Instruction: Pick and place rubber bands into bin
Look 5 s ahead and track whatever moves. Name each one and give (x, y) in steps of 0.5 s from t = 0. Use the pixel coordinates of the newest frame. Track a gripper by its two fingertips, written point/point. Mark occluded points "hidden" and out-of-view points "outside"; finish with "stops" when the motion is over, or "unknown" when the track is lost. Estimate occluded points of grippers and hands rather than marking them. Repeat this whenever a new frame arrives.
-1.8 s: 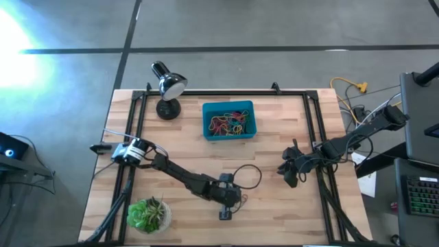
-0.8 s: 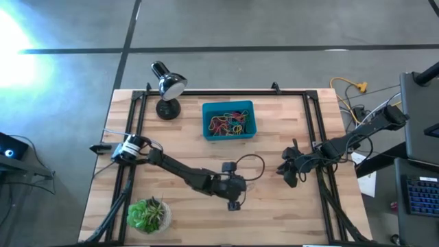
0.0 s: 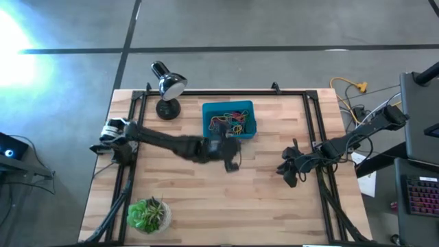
robot's left gripper: (241, 144)/(241, 144) (229, 119)/(229, 119) (223, 111)/(223, 111) (222, 110)/(224, 113) (228, 110)/(230, 113) (241, 91)/(244, 95) (232, 108)/(233, 113) (203, 116)/(203, 121) (198, 135)/(197, 140) (185, 131)/(185, 136) (177, 133)/(176, 138)
robot's right gripper: (276, 172)/(277, 170) (276, 172)/(277, 169) (275, 171)/(276, 169) (275, 171)/(276, 169) (273, 172)/(273, 169) (269, 168)/(268, 163) (278, 143)/(279, 138) (291, 145)/(290, 141) (289, 150)/(288, 146) (288, 148)/(287, 144) (282, 147)/(281, 143)

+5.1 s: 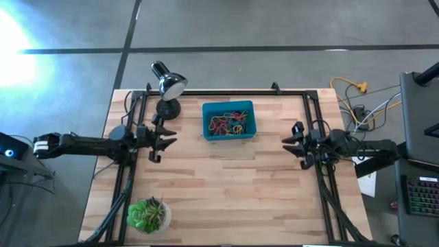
robot's left gripper: (177, 133)/(177, 138) (175, 134)/(175, 138) (171, 132)/(171, 137) (169, 132)/(169, 136) (164, 139)/(164, 144) (167, 146)/(166, 151) (175, 149)/(174, 153) stops

